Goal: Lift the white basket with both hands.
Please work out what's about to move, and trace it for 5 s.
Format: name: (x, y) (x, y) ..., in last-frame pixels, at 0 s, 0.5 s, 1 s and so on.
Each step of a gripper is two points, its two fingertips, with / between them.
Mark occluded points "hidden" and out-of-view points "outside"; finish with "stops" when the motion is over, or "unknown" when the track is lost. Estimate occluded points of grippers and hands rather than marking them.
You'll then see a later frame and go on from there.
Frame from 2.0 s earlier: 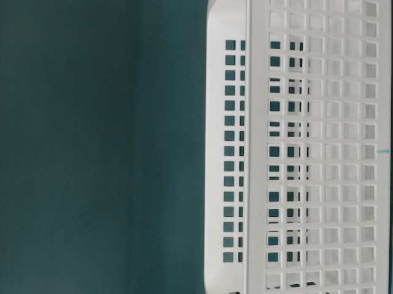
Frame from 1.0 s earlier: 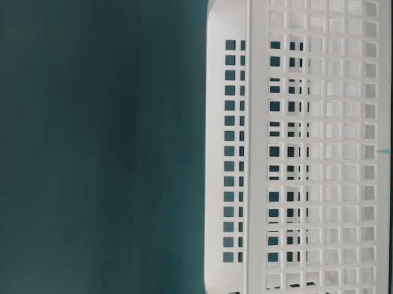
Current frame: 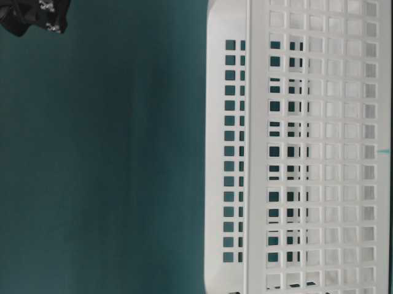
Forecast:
white plastic basket: (301, 148) (301, 148) (301, 148) (301, 148) (300, 147) (300, 146) (287, 145) (219, 143) (146, 140) (50, 134) (2, 128)
left gripper: outside outside outside (270, 287)/(270, 288) (284, 287)/(275, 285) (295, 287)/(279, 283) (280, 288)/(266, 284) (205, 287)/(194, 284) (125, 286)/(117, 284) (28, 282)/(17, 282) outside
right gripper: outside outside outside (280, 23)/(279, 24) (293, 11)/(281, 16) (303, 1)/(282, 10) (288, 2)/(268, 9) (210, 1)/(193, 5) (145, 0)/(132, 2) outside outside

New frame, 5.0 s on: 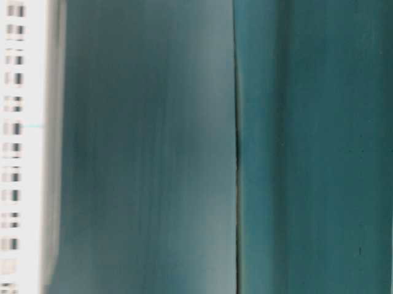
white plastic basket: (0, 127) (0, 125) (0, 125) (4, 126) (126, 132) (205, 139) (248, 146) (290, 147) (296, 148) (299, 148) (301, 150)
left gripper: outside outside outside outside (130, 292)/(114, 279) (189, 292)/(176, 281) (240, 293)/(222, 288) (286, 293)/(265, 289) (293, 293)/(271, 290) (296, 293)/(275, 290) (293, 287)/(283, 281)
right gripper: outside outside outside outside outside (207, 0)/(190, 0) (266, 0)/(250, 3) (298, 0)/(281, 5) (304, 0)/(286, 7) (308, 0)/(292, 6) (310, 5)/(297, 12)

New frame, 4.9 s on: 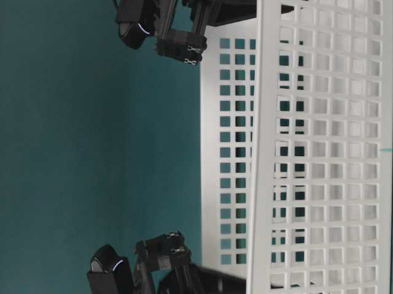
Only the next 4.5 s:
white plastic basket: (300, 149) (305, 155) stops
left gripper: (296, 293)/(284, 288) (282, 258)/(279, 256) (279, 257)/(278, 255) outside outside outside outside outside outside outside
right gripper: (310, 0)/(294, 9) (310, 25)/(307, 27) (282, 26)/(280, 28) (173, 25)/(171, 27) (87, 24)/(85, 27) outside outside outside outside outside

